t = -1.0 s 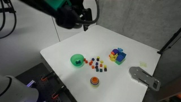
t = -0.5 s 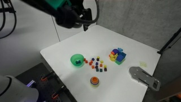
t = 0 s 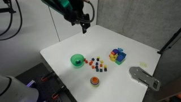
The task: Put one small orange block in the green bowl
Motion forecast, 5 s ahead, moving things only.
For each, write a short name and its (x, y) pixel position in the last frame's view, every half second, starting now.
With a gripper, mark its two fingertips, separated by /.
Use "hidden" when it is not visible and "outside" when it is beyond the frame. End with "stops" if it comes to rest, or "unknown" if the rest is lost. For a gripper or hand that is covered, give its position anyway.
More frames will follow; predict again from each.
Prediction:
gripper: (84, 33)/(74, 26) (85, 39)/(78, 33) (83, 50)/(78, 43) (84, 55)/(80, 48) (84, 56)/(81, 49) (84, 56)/(82, 50) (86, 57)/(85, 51) (87, 61)/(86, 55) (88, 64)/(87, 58) (87, 66)/(86, 60) (87, 65)/(86, 60)

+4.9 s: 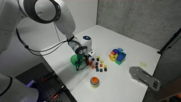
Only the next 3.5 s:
gripper: (87, 65)/(86, 59) (87, 64)/(87, 61) (88, 60)/(88, 59) (85, 57)/(85, 55) (80, 58)/(79, 53) (81, 54)/(78, 48) (83, 47)/(78, 41) (82, 45)/(75, 40)

